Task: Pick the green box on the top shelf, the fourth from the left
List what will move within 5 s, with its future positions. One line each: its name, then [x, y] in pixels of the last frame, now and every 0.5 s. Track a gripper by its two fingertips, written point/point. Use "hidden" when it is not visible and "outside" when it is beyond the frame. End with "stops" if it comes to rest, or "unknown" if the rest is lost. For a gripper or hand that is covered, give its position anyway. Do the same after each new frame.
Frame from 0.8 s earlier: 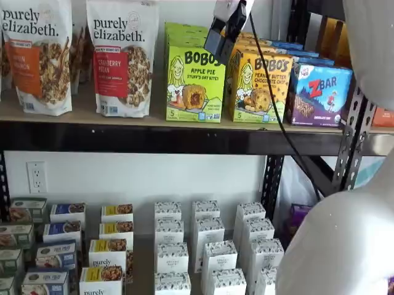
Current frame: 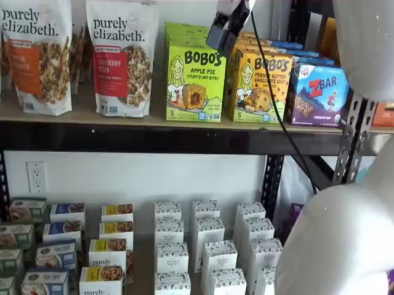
robot gripper: [223, 55]/[210, 44] [216, 53]/[206, 38] [209, 50]/[202, 31] [211, 51]/[203, 33] [214, 54]/[206, 37] [214, 60]/[206, 42] [213, 66]/[206, 47] [212, 72]/[206, 51] [211, 74]/[207, 54] stops

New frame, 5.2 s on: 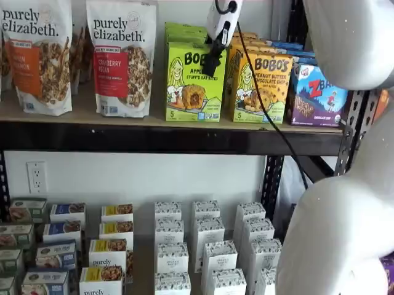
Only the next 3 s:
green Bobo's apple pie box: [195, 82] [194, 81] [194, 80] [197, 81] [202, 82] [209, 84] [217, 86]
robot gripper: [207, 74]/[205, 57] [207, 74]/[204, 57] [207, 73]/[204, 56] [210, 73]/[207, 56] [215, 72]/[212, 56] [222, 73]/[218, 56] [231, 74]/[226, 56]

